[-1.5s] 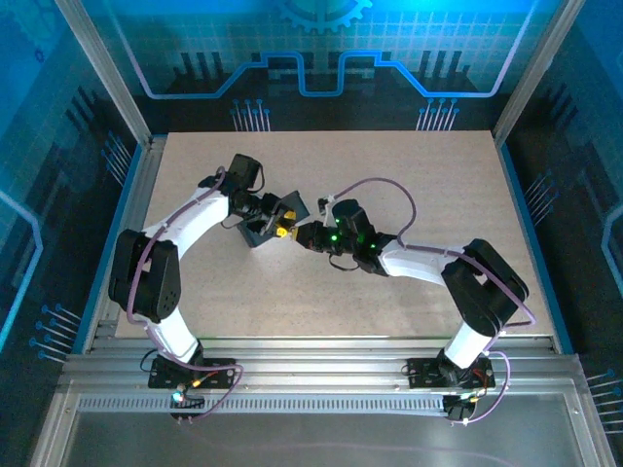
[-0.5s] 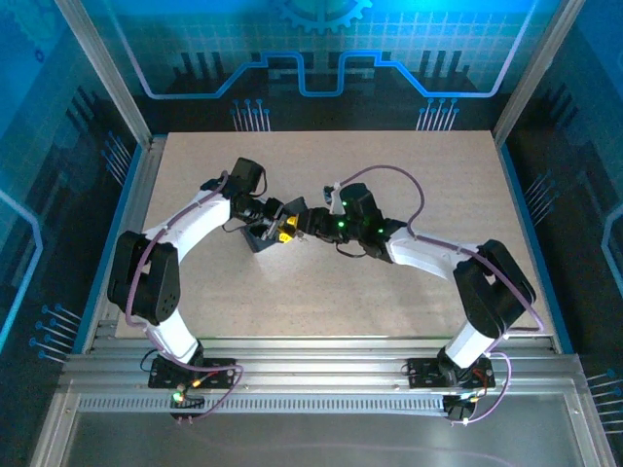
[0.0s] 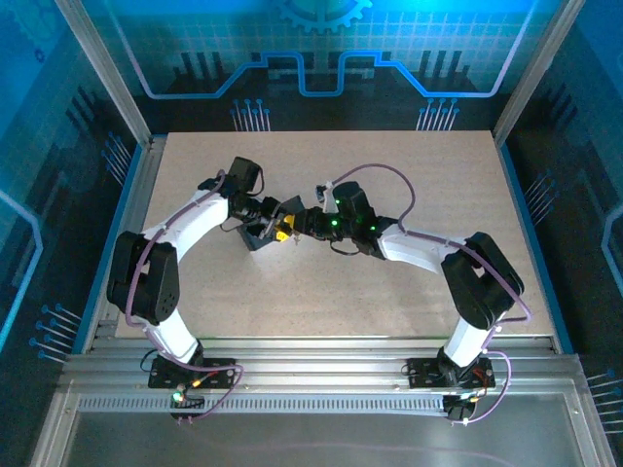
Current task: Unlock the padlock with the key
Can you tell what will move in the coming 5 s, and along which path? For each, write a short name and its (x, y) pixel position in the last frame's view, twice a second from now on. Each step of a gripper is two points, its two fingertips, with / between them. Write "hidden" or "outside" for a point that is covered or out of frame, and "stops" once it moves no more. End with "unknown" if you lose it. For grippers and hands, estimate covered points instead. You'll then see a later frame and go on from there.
dark blue tin box with painted lid: (273, 224) (273, 223) (273, 223) (274, 223) (274, 224) (276, 226) (279, 229) (289, 238) (296, 242) stops
small dark padlock: (284, 228) (285, 227) (285, 226) (286, 226) (290, 228) (287, 225) (282, 219) (292, 227) (298, 231) hidden hidden
robot's left gripper: (289, 234)/(294, 225) (290, 236)/(294, 227) (292, 234)/(296, 225) (295, 230)/(297, 221) (289, 233)/(297, 212) (258, 218)/(269, 198) (244, 228)/(259, 215) (254, 233)/(267, 220) (257, 228)/(270, 215) (261, 211)/(274, 198) (263, 213)/(275, 200)
robot's right gripper: (292, 223)/(296, 225) (291, 226)/(298, 228) (291, 224)/(297, 227) (289, 227)/(293, 229) (294, 231)/(295, 231) (296, 234)/(297, 235) (291, 225)/(293, 226) (296, 226)/(298, 226) (305, 230)/(307, 229) (317, 226)/(319, 224) (318, 229)/(320, 225)

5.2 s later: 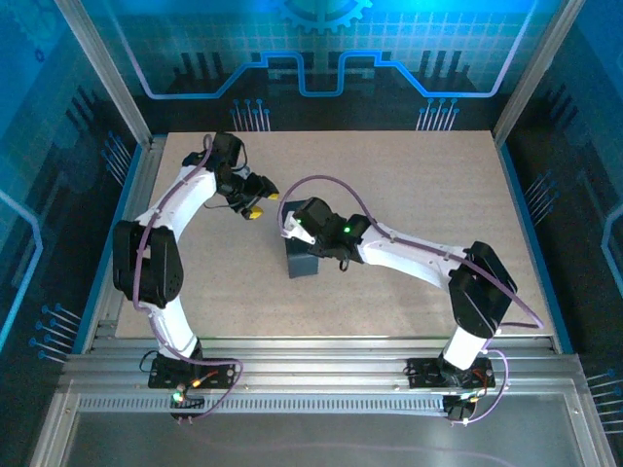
small dark padlock: hidden hidden (313, 230) (313, 230) (312, 230) (312, 230) (306, 232) (306, 227) (310, 216) (350, 233) (368, 240)
small silver keys on ring: hidden hidden (324, 237) (324, 237) (324, 239) (324, 241) (316, 242) (318, 242) (316, 230) (351, 246) (364, 253)
robot's right gripper: (319, 236)/(322, 228) (324, 243)/(327, 230) (327, 226)/(334, 215) (317, 228)/(325, 225) (314, 229)/(320, 228) (317, 226)/(318, 226) (311, 228)/(311, 228) (310, 221)/(310, 221) (316, 212)/(316, 212) (365, 221)/(365, 221) (357, 226)/(377, 227)

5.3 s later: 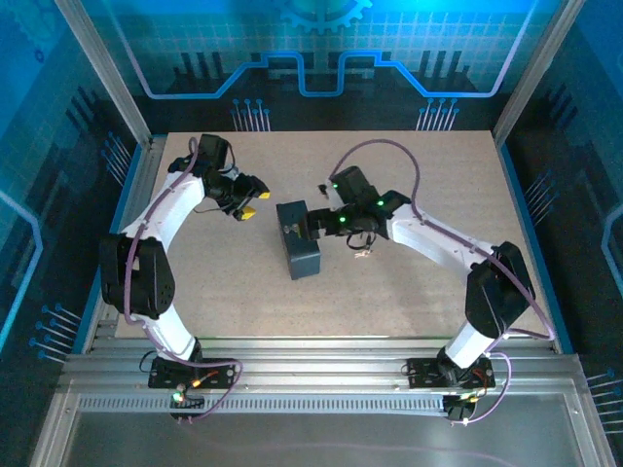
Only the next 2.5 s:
dark blue tin box with painted lid: (299, 240) (299, 240) (299, 235) (295, 227) (292, 232) (289, 235)
robot's left gripper: (255, 211)/(267, 197) (254, 211)/(267, 197) (253, 210)/(265, 197) (252, 215)/(266, 204) (257, 217)/(272, 206) (233, 216)/(262, 200)
robot's right gripper: (305, 229)/(335, 225) (285, 244)/(317, 235) (289, 237)/(313, 240) (293, 224)/(320, 228) (295, 238)/(323, 241) (331, 212)/(360, 216)

